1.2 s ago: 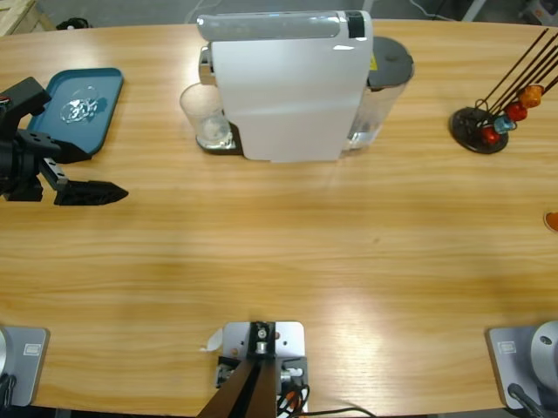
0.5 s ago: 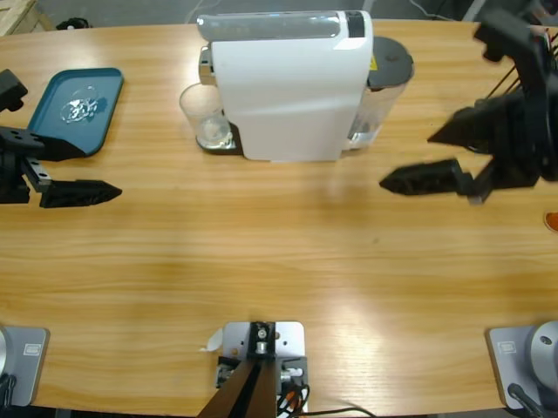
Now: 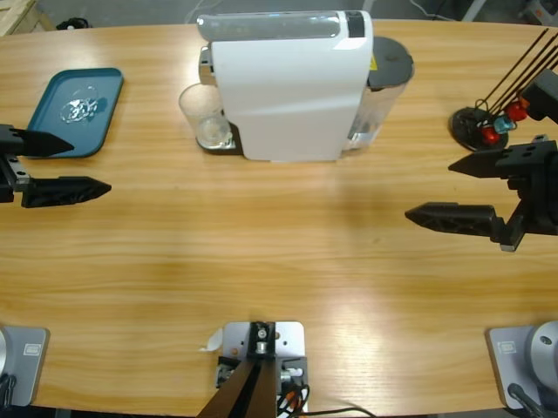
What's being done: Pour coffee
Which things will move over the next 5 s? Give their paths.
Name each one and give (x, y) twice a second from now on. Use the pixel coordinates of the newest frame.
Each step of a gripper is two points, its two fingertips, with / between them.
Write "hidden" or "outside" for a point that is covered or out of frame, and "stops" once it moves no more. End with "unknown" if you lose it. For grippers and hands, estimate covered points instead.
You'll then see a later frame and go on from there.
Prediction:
robot's left gripper: (46, 141)/(81, 186) (22, 159)/(54, 210) (23, 159)/(55, 210) (22, 159)/(54, 210) (22, 159)/(54, 210) (22, 159)/(54, 210) (22, 159)/(54, 210) (63, 143)/(96, 189) (131, 89)/(157, 131) (155, 83)/(179, 122) (173, 82)/(196, 119)
robot's right gripper: (434, 210)/(474, 165) (429, 193)/(475, 151) (425, 191)/(470, 150) (425, 191)/(471, 150) (425, 191)/(471, 150) (425, 191)/(471, 150) (425, 191)/(471, 150) (426, 193)/(472, 152) (407, 186)/(453, 147) (395, 173)/(443, 137) (397, 161)/(448, 125)

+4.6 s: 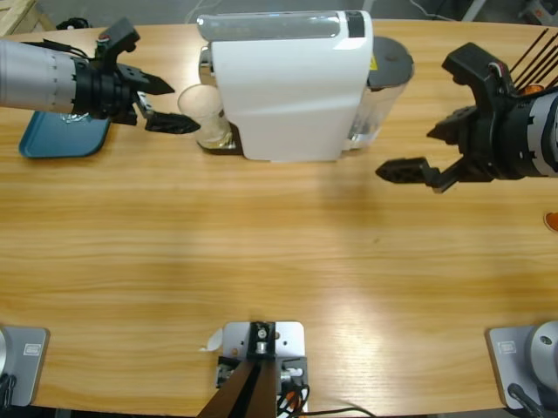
clear glass cup: (206, 116) (206, 116) (202, 112) (171, 104) (140, 95) (109, 87) (93, 87) (77, 86) (64, 86) stops
robot's left gripper: (160, 83)/(184, 121) (178, 84)/(201, 121) (185, 89)/(199, 111) (192, 95)/(201, 110) (184, 95)/(193, 111) (83, 68)/(98, 80) (19, 70)/(38, 75) (34, 76)/(53, 80) (26, 76)/(67, 82) outside outside
robot's right gripper: (396, 167)/(446, 131) (398, 160)/(448, 124) (401, 155)/(453, 120) (402, 155)/(453, 120) (401, 155)/(452, 120) (390, 147)/(441, 113) (385, 148)/(436, 115) (370, 150)/(419, 117) (368, 145)/(418, 112) (421, 126)/(477, 88) (510, 159)/outside

